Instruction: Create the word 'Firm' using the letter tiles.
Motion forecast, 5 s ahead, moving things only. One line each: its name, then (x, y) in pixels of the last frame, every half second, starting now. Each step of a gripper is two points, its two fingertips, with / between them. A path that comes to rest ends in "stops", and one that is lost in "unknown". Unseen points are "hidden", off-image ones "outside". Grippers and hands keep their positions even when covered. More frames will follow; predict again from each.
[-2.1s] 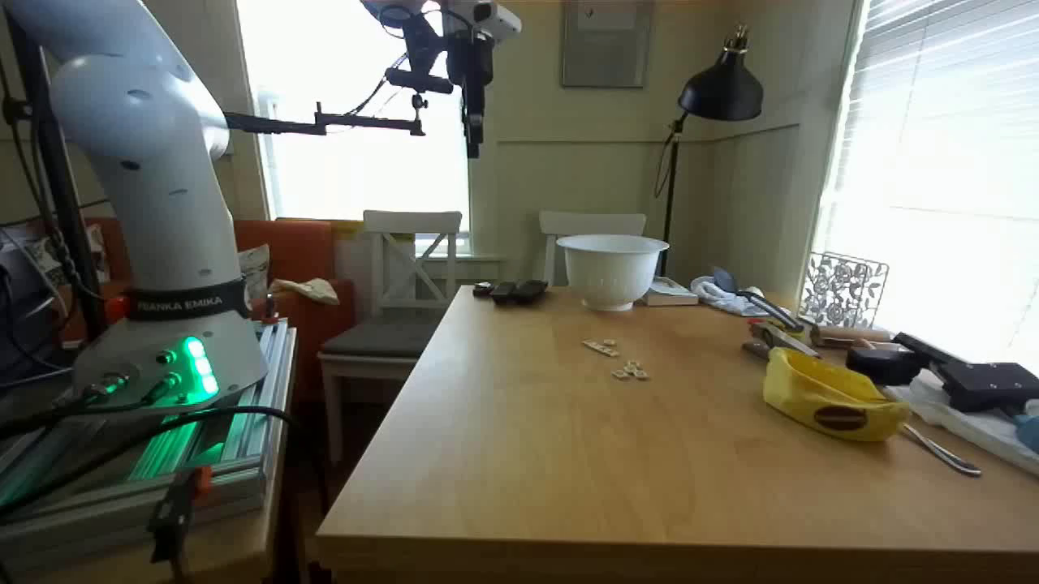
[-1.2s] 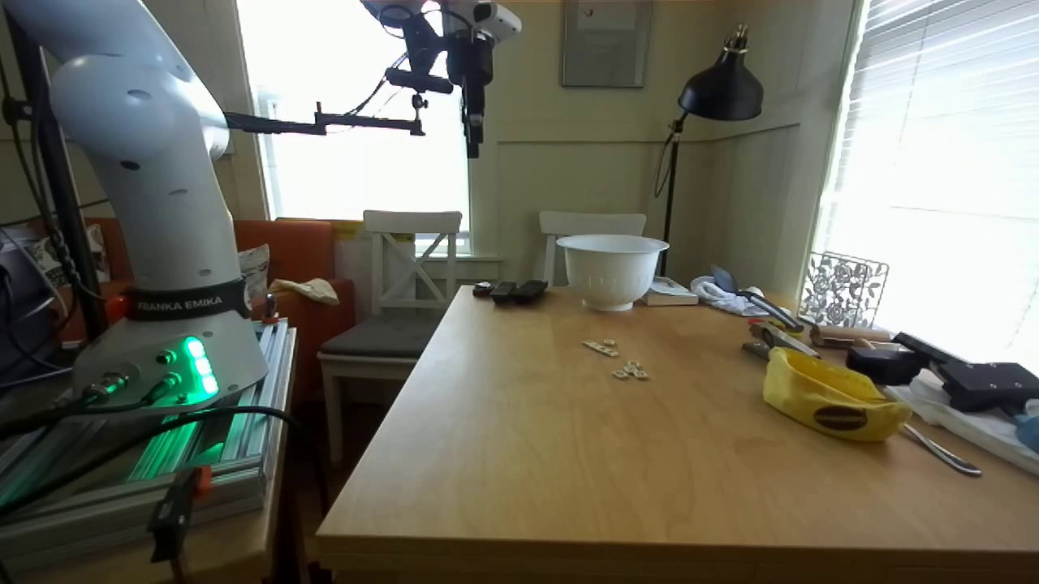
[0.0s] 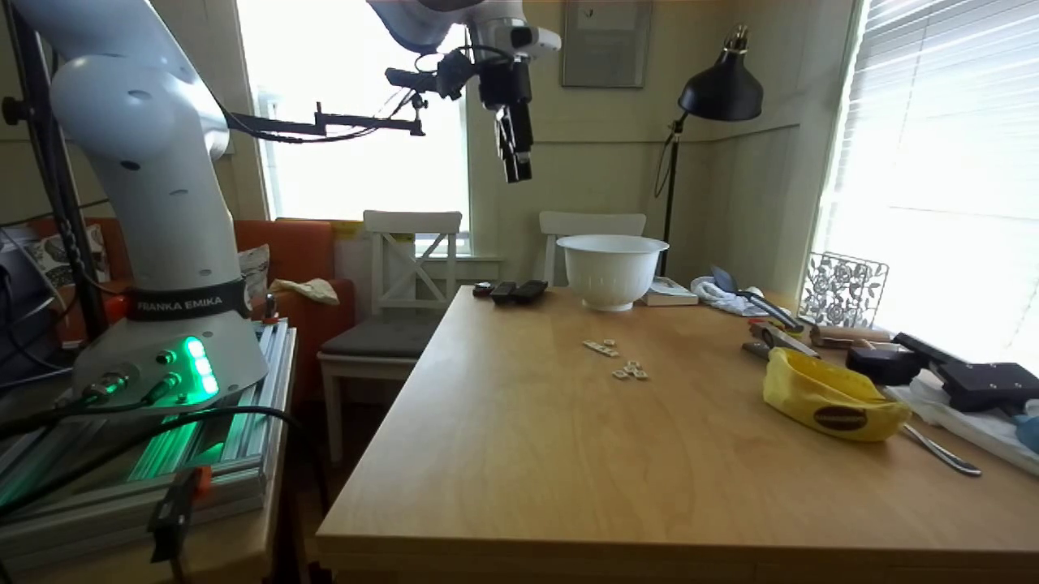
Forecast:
gripper: (527, 179)/(517, 182) (550, 218)/(530, 213) (550, 220)/(530, 214) (571, 240)/(553, 232) (601, 272)/(575, 260) (604, 303)/(584, 293) (600, 319)/(597, 318) (605, 327)/(604, 327) (606, 334)/(605, 334) (602, 343)/(602, 342) (608, 348)/(608, 347)

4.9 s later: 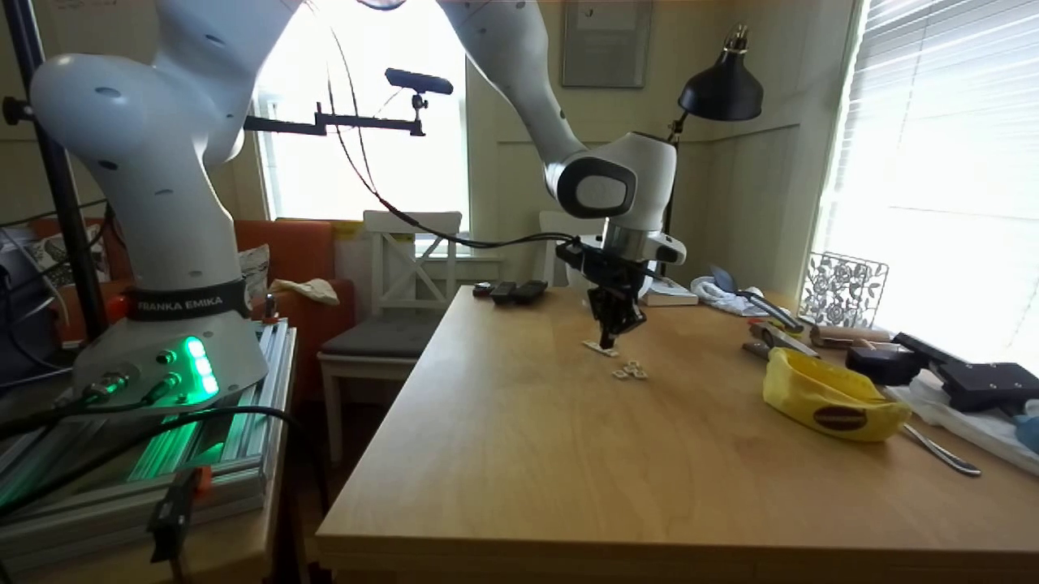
small cream letter tile: (614, 354) (614, 354) (614, 354) (614, 354) (618, 354) (623, 355) (628, 354) stops
gripper: (607, 347)/(607, 347) (611, 350)/(611, 349) (612, 350)/(611, 350) (612, 351)/(611, 350) (616, 351)/(615, 351) (622, 353)/(622, 352) (631, 353)/(630, 352) (634, 350)/(634, 349) (641, 339)/(641, 339) (644, 340)/(644, 340) (636, 353)/(635, 352)

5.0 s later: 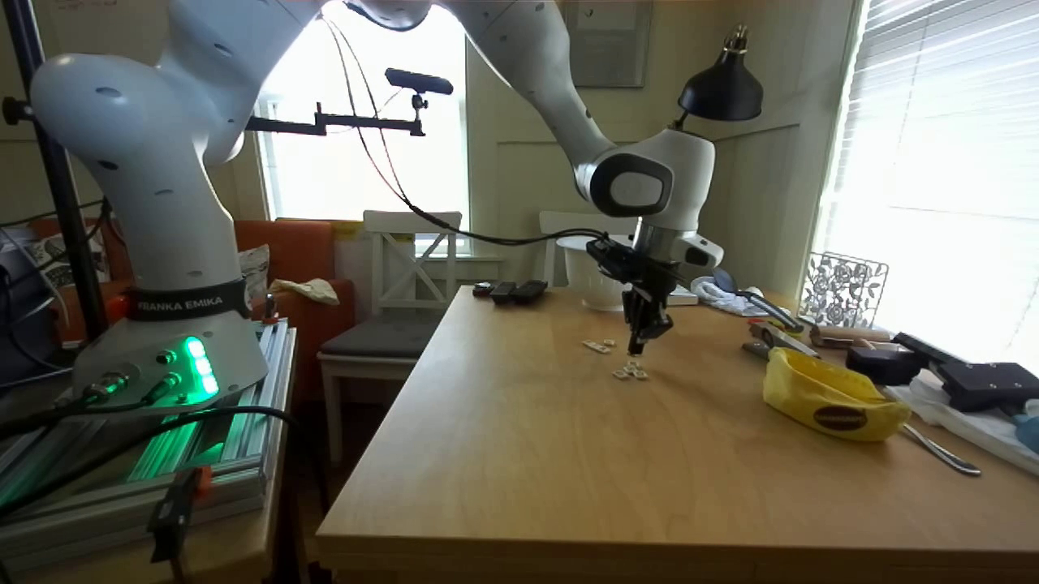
gripper: (636, 353)/(635, 352) (628, 357)/(628, 357) (627, 358)/(627, 358) (629, 359)/(628, 359) (628, 361)/(628, 361) (625, 362)/(625, 361) (620, 359)/(620, 359) (616, 357)/(616, 357) stops

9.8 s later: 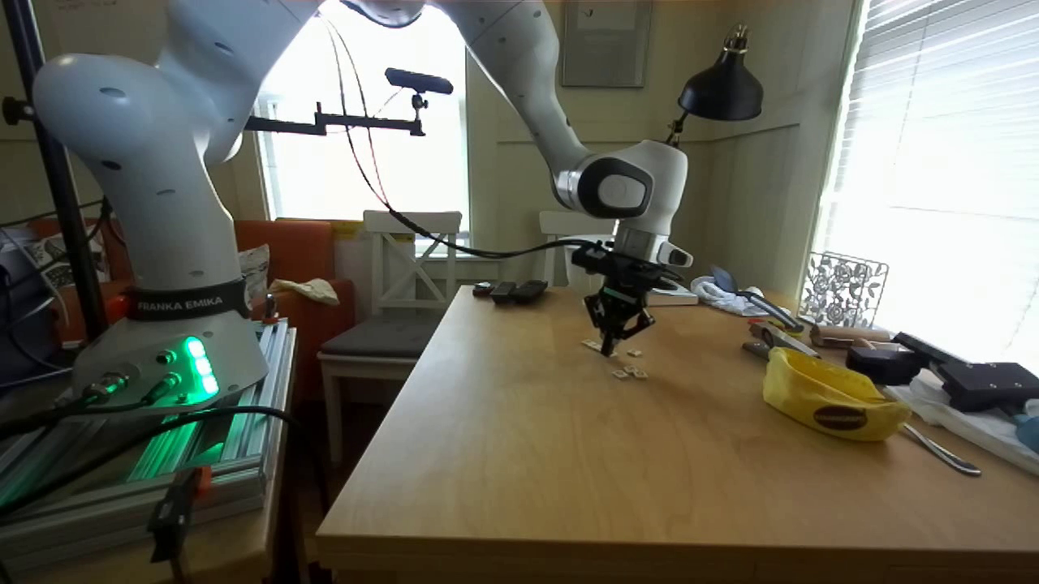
gripper: (607, 354)/(607, 354) (607, 354)/(607, 354) (606, 353)/(606, 353) (607, 353)/(606, 353) (607, 353)/(607, 353) (611, 351)/(611, 351) (616, 341)/(616, 341) (622, 323)/(622, 323) (621, 307)/(612, 302) (620, 295)/(597, 282) (611, 299)/(595, 291)

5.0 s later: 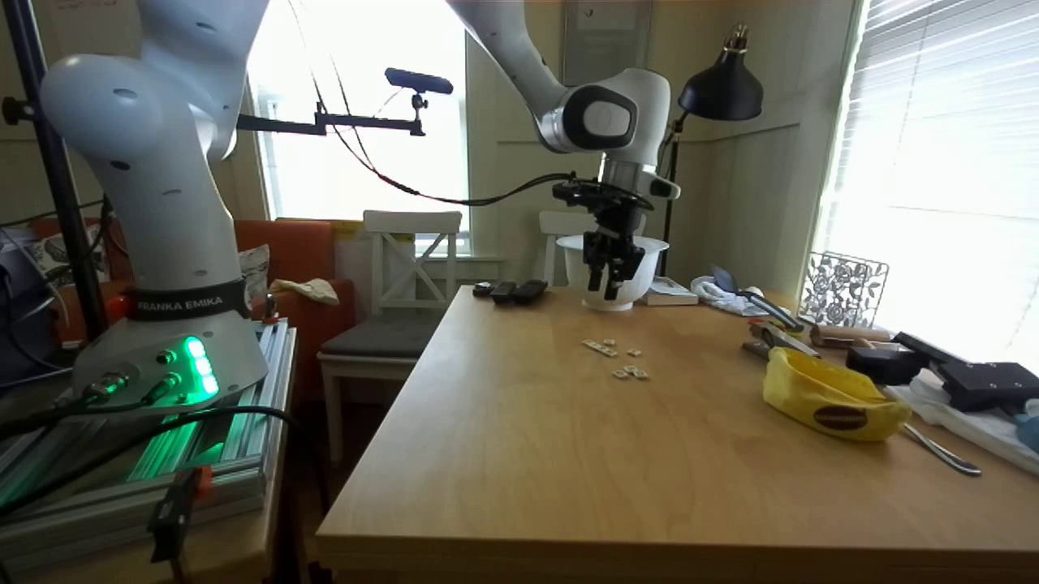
small cream letter tile: (609, 342) (609, 342) (609, 342) (612, 344) (615, 345) (621, 348) (628, 350) stops
gripper: (611, 299)/(595, 291) (606, 316)/(606, 316) (610, 328)/(610, 328) (609, 337)/(609, 336) (612, 341)/(612, 341) (624, 346)/(624, 346) (635, 353)/(634, 353) (645, 357)/(645, 357) (651, 323)/(651, 323) (636, 314)/(624, 308) (619, 306)/(595, 293)

